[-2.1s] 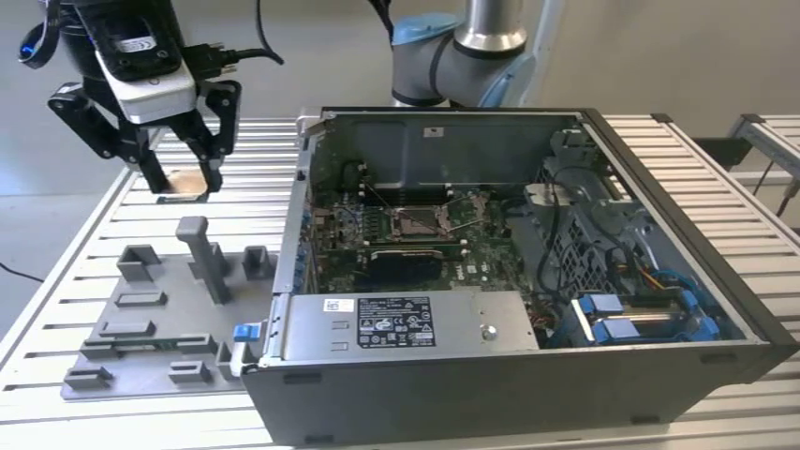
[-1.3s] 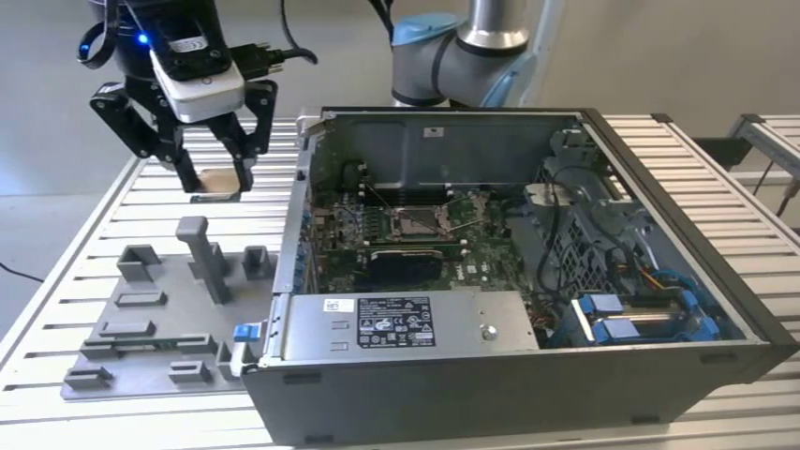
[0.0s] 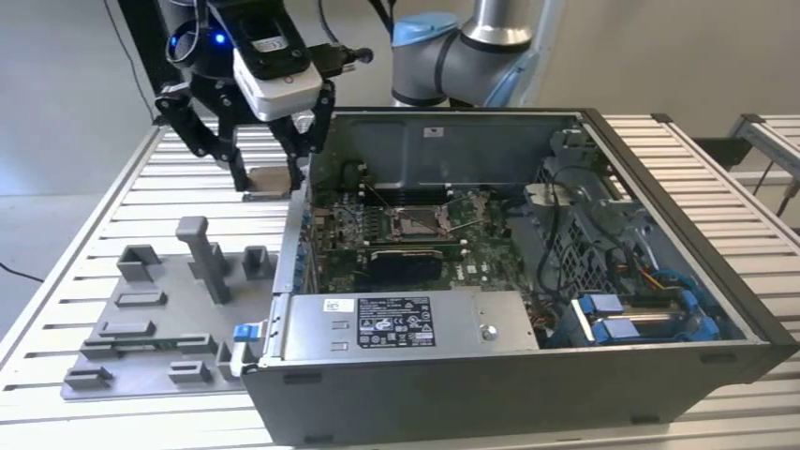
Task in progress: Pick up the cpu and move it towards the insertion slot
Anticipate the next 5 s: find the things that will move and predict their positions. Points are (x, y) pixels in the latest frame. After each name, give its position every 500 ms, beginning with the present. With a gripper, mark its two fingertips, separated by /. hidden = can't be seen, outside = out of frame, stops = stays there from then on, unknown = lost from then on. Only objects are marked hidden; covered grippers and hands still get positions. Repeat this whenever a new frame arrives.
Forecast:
square CPU chip: (269, 183) (293, 182) (318, 181) (339, 180) (363, 180) (387, 180) (410, 179) (420, 179) (426, 178) (433, 178) (439, 178)
black two-finger gripper: (242, 189)/(298, 188) (266, 189)/(321, 188) (290, 189)/(345, 188) (312, 189)/(367, 186) (336, 188)/(391, 186) (361, 187)/(414, 185) (384, 186)/(437, 185) (394, 186)/(446, 185) (401, 185)/(453, 184) (407, 185)/(459, 184) (414, 184)/(465, 184)

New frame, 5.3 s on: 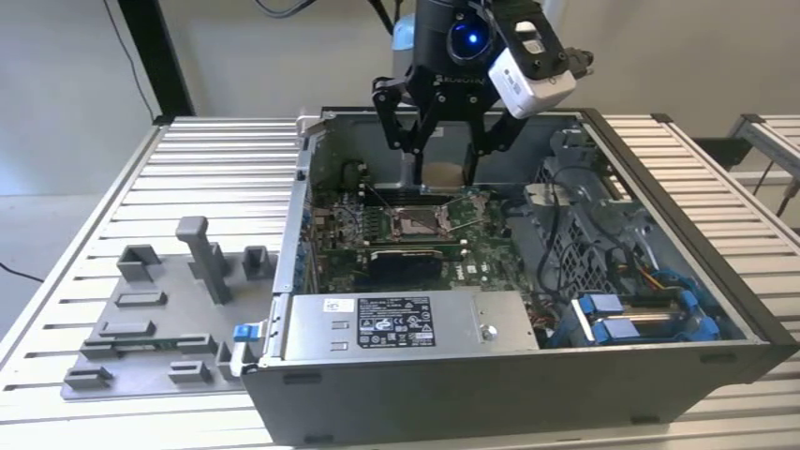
square CPU chip: (442, 177) (444, 177) (444, 177) (443, 175) (442, 171) (440, 165) (439, 161) (438, 157) (437, 153) (436, 149) (435, 146)
black two-finger gripper: (418, 184)/(469, 184) (419, 184)/(470, 184) (419, 184)/(470, 184) (418, 182)/(469, 182) (417, 179)/(467, 179) (416, 173)/(465, 173) (416, 168)/(464, 168) (415, 163)/(462, 164) (414, 159)/(461, 161) (413, 156)/(459, 157) (412, 152)/(458, 153)

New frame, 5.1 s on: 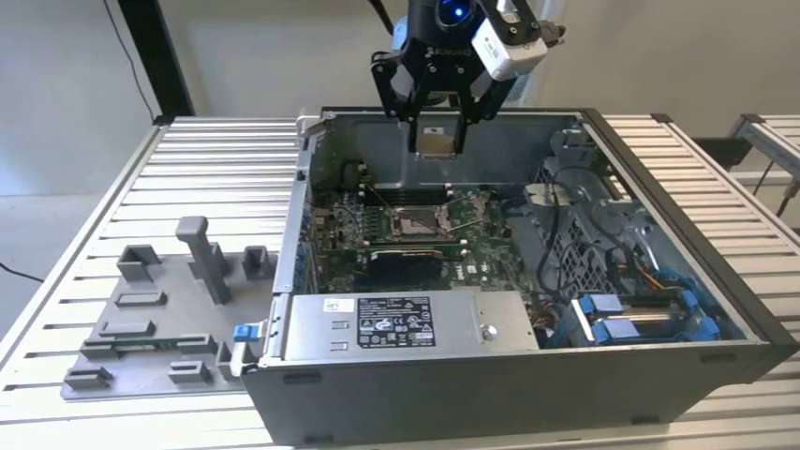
square CPU chip: (435, 145) (434, 141) (433, 137) (432, 133) (430, 129) (429, 125) stops
black two-finger gripper: (411, 151)/(458, 153) (410, 147)/(456, 149) (410, 143)/(455, 145) (409, 139)/(453, 141) (408, 135)/(452, 137) (408, 131)/(451, 133) (408, 130)/(450, 131) stops

